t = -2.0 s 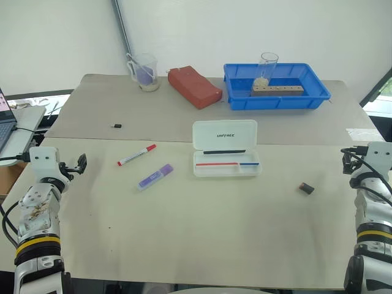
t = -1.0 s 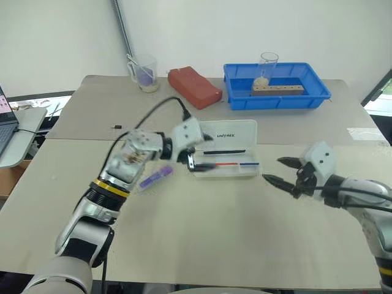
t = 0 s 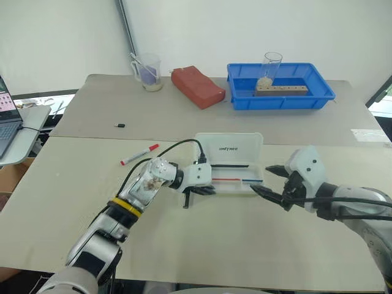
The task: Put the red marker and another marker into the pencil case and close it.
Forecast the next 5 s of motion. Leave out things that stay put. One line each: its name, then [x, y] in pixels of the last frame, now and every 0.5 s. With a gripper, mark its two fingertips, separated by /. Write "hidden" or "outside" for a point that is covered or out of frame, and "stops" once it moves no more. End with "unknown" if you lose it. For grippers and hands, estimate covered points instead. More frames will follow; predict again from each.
translucent white pencil case: [230, 164] [227, 172] [225, 174] stops
white marker with red cap: [138, 154] hidden hidden [138, 154] [140, 154] [151, 115] [188, 149] [225, 183] [223, 180] stops
purple highlighter marker: hidden [157, 176] [157, 176] [157, 176] [157, 176] [157, 176] hidden hidden [157, 176] [157, 176] [163, 155]
left gripper: [216, 193]/[215, 187] [204, 185]/[200, 172] [191, 166]/[183, 143] [146, 160]/[131, 145] [139, 160]/[134, 156] [147, 124]/[143, 118] [181, 156]/[179, 151] [214, 187]/[216, 185] [197, 167]/[186, 141] [160, 185]/[150, 173] [163, 163]/[157, 153]
right gripper: [250, 186]/[265, 168] [245, 188]/[257, 168] [239, 179]/[249, 157] [195, 162]/[205, 137] [188, 160]/[198, 136] [217, 171]/[227, 150] [231, 181]/[243, 160] [246, 190]/[258, 170] [232, 186]/[242, 164] [201, 190]/[206, 164] [217, 192]/[224, 168]

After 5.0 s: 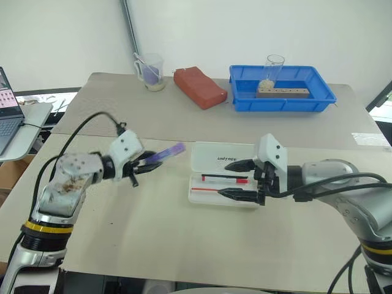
translucent white pencil case: [225, 175] [225, 175] [225, 175] [225, 175] [225, 175] [225, 175] [225, 175] [225, 175] [225, 176] [226, 184] [227, 190]
purple highlighter marker: [163, 155] [213, 195] [213, 196] [213, 196] [213, 196] [213, 196] [213, 196] [213, 196] [213, 196] [214, 197] hidden
small black eraser: hidden hidden hidden [307, 189] [307, 190] [287, 191] [257, 193] [254, 200] [254, 200] [255, 201] hidden
left gripper: [163, 163]/[157, 153] [207, 201]/[206, 188] [208, 209]/[208, 182] [233, 201]/[231, 167] [241, 199]/[238, 161] [231, 206]/[231, 169] [214, 210]/[216, 175] [201, 187]/[201, 160] [192, 132]/[190, 129] [207, 159]/[205, 155] [214, 194]/[215, 181]
right gripper: [217, 192]/[224, 168] [244, 198]/[253, 178] [245, 197]/[255, 177] [283, 199]/[293, 183] [299, 197]/[307, 186] [282, 194]/[285, 188] [253, 196]/[254, 182] [247, 191]/[253, 166] [237, 156]/[257, 135] [246, 157]/[266, 135] [247, 201]/[260, 179]

